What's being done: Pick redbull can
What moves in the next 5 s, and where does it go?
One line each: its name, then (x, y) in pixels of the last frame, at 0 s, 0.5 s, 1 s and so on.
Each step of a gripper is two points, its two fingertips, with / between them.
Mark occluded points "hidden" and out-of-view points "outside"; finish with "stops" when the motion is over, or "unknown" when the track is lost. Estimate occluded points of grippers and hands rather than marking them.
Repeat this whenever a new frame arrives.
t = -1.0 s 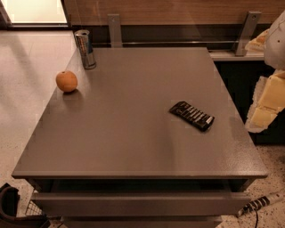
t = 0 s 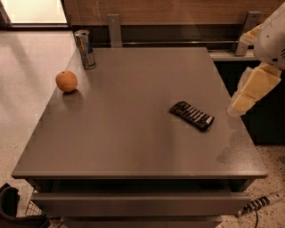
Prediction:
robot gripper: (232, 113)/(240, 40) (204, 96)/(223, 31) (176, 79)/(206, 22) (156, 68)/(194, 17) (152, 68)/(190, 18) (127, 68)/(159, 25) (103, 67)/(132, 30) (92, 65)/(121, 31) (83, 64)/(115, 32) (77, 62)/(109, 33) (70, 58)/(98, 35)

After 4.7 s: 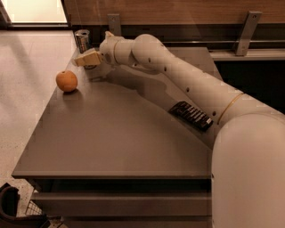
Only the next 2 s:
silver and blue Red Bull can: (86, 49) (86, 49) (84, 50) (81, 51) (78, 52)
robot gripper: (73, 62)/(106, 33) (68, 57)/(94, 35) (67, 54)/(87, 37) (67, 52)/(83, 39) (68, 50)/(78, 41)

